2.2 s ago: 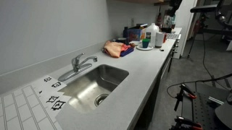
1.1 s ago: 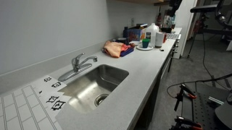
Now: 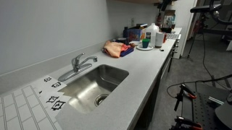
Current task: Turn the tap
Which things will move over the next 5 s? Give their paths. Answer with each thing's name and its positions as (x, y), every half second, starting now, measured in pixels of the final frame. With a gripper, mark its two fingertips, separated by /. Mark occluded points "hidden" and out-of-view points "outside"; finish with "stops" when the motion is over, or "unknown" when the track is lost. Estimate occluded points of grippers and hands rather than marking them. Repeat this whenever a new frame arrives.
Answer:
gripper: (163, 11)/(159, 9) (150, 9)/(147, 7) (143, 16)/(141, 14) (132, 40)/(129, 42) (121, 57)/(118, 64) (120, 57)/(117, 64) (119, 54)/(115, 60) (112, 47)/(107, 51) (105, 45)/(98, 48) (102, 49)/(94, 52) (99, 51)/(92, 55)

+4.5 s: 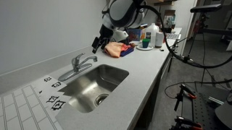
chrome tap handle: (77, 58) (77, 58) (76, 59) (75, 59) (73, 58) (72, 57) stops
gripper: (102, 49)/(94, 53) (99, 51)/(91, 55) (95, 51)/(87, 55) (90, 54)/(80, 57) (87, 51)/(76, 54) (84, 49)/(73, 51) (83, 48)/(72, 50) (84, 42)/(74, 45) (84, 29)/(73, 29) (89, 32)/(77, 31) (100, 37)/(90, 38)

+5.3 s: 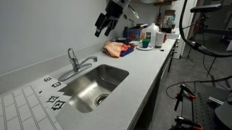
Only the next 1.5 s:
gripper: (105, 35)/(96, 36) (112, 33)/(105, 34) (115, 33)/(108, 34) (115, 33)/(108, 34)

